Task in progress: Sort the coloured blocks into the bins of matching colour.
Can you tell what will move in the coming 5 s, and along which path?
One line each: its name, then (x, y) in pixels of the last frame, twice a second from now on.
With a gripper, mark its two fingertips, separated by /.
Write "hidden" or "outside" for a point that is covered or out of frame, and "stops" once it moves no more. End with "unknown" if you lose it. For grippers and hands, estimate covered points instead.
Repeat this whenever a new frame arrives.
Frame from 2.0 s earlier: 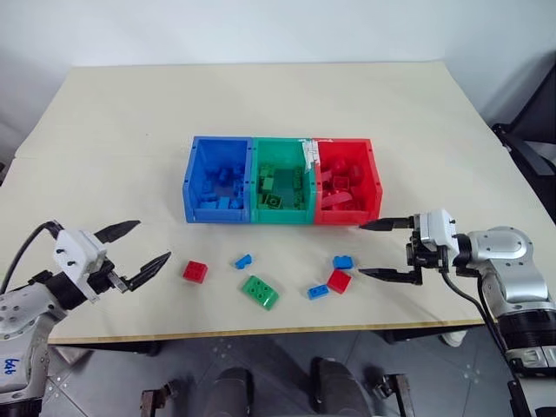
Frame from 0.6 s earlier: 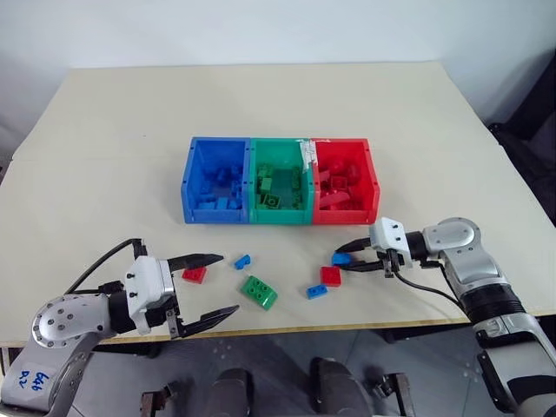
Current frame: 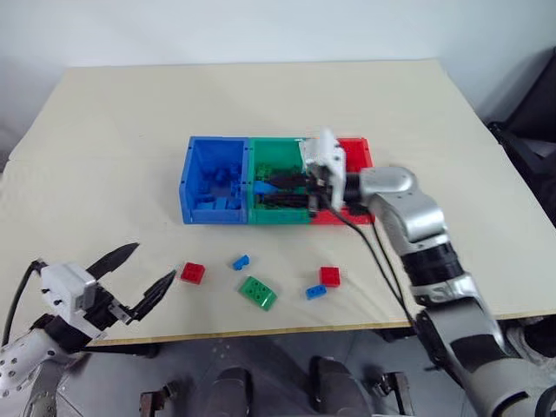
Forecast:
wide blue block: (264, 188) (216, 189) (219, 189) (215, 190) (219, 189) (214, 190) (223, 189) (214, 190) (216, 190) (209, 191) (210, 191)
red square block: (330, 276) (330, 277) (333, 278) (328, 276) (331, 268) (347, 147) (347, 182) (336, 180) stops
small blue block: (316, 292) (316, 293) (319, 295) (315, 291) (317, 292) (314, 291) (321, 294) (314, 291) (301, 270) (261, 215) (222, 176)
left gripper: (140, 243)/(176, 269) (144, 240)/(182, 267) (227, 229)/(248, 270) (247, 237)/(260, 282) (235, 247)/(247, 294) (187, 228)/(213, 266) (193, 233)/(215, 271) (252, 254)/(261, 303) (210, 260)/(227, 303) (164, 254)/(194, 288) (139, 256)/(175, 283)
right gripper: (263, 180)/(260, 198) (224, 150)/(209, 179) (347, 215)/(336, 256) (350, 255)/(350, 295) (331, 258)/(328, 278) (351, 142)/(336, 157) (361, 177)/(349, 214) (353, 262)/(361, 307) (298, 259)/(305, 293) (260, 209)/(256, 225) (221, 169)/(211, 185)

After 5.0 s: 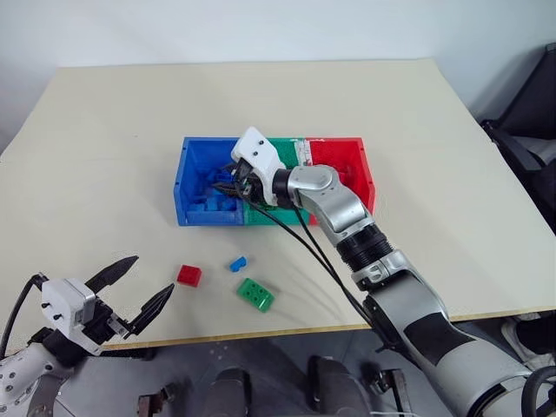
wide blue block: (210, 191) (209, 191) (215, 191) (216, 191) (225, 190) hidden (215, 192) (217, 192) (219, 191) (222, 191) (225, 190)
red square block: (334, 180) (334, 180) (339, 182) (340, 182) (347, 183) (345, 183) (337, 182) (340, 182) (343, 183) (345, 183) (347, 184)
small blue block: (222, 176) (222, 182) (228, 182) (229, 181) (238, 180) hidden (228, 182) (230, 182) (232, 182) (235, 181) (238, 181)
large green block: (255, 295) (255, 295) (258, 294) (259, 294) (275, 281) (283, 199) (277, 184) (279, 185) (282, 185) (284, 185) (287, 185)
small blue block: (237, 264) (237, 264) (241, 262) hidden hidden (242, 256) (235, 258) (237, 258) (239, 257) (243, 249) (215, 172)
red square block: (189, 275) (188, 276) (193, 274) (193, 273) (200, 271) (199, 271) (193, 275) (195, 274) (197, 273) stops
left gripper: (139, 256)/(175, 283) (148, 258)/(174, 290) (200, 259)/(203, 306) (264, 275)/(252, 315) (271, 269)/(270, 290) (283, 182)/(292, 203) (215, 185)/(230, 223) (222, 210)/(239, 243) (230, 234)/(247, 262) (244, 242)/(249, 254) (212, 170)/(223, 176)
right gripper: (221, 169)/(211, 185) (311, 209)/(308, 252) (365, 248)/(366, 294) (375, 254)/(373, 300) (386, 255)/(379, 301) (404, 209)/(379, 245) (368, 216)/(353, 257) (360, 230)/(350, 273) (351, 244)/(348, 290) (355, 243)/(350, 288) (374, 196)/(352, 235)

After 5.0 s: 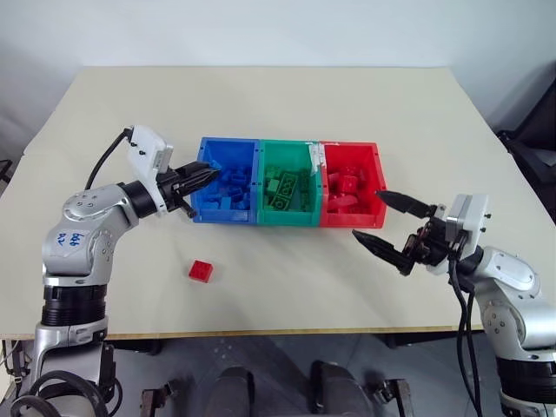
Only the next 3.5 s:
red square block: (347, 184) (338, 183) (344, 183) (338, 182) stops
small blue block: (238, 181) (228, 182) (233, 182) (227, 182) (230, 181) hidden hidden (226, 182)
large green block: (288, 185) (278, 185) (283, 185) (277, 185) stops
small blue block: (213, 166) (218, 187) (225, 190) (219, 191) (222, 190) hidden hidden (218, 191)
red square block: (201, 271) (193, 276) (197, 273) (192, 276) (199, 277) (250, 242) (300, 206) (339, 179)
left gripper: (209, 164)/(221, 170) (167, 190)/(186, 206) (128, 250)/(152, 284) (203, 254)/(208, 293) (208, 267)/(210, 288) (238, 227)/(245, 254) (266, 186)/(278, 220) (246, 173)/(257, 213)
right gripper: (375, 192)/(352, 230) (352, 200)/(337, 239) (327, 239)/(332, 285) (335, 247)/(341, 293) (339, 247)/(341, 292) (357, 232)/(348, 274) (375, 217)/(354, 254) (374, 211)/(350, 248)

